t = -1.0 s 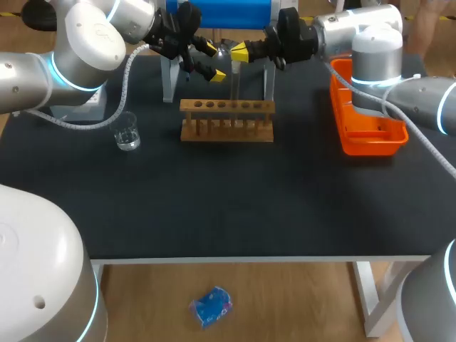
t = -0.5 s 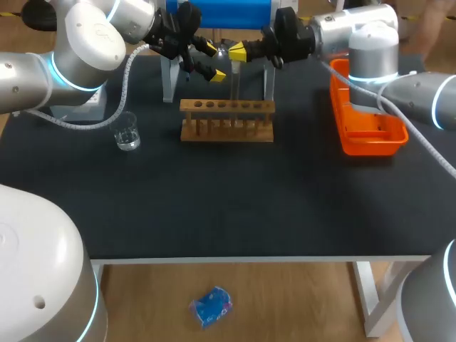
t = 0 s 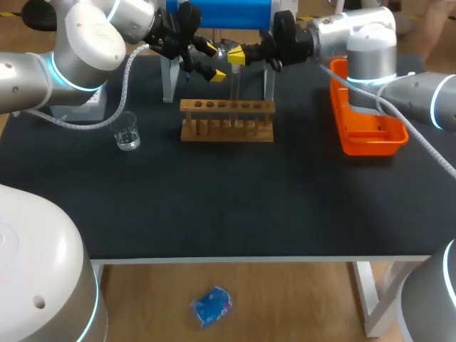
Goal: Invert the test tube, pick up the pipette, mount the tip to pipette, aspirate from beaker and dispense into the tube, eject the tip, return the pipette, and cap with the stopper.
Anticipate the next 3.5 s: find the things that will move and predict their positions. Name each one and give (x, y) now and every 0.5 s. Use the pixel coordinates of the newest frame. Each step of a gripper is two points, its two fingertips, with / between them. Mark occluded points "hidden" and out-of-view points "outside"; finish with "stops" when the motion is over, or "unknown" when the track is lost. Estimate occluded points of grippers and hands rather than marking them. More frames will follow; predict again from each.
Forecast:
robot's right gripper: (226, 58)/(226, 58) (226, 59)/(226, 59) (226, 60)/(226, 60) (226, 59)/(226, 58) (230, 51)/(230, 51) (248, 43)/(247, 41) (275, 60)/(270, 44) (282, 70)/(280, 48)

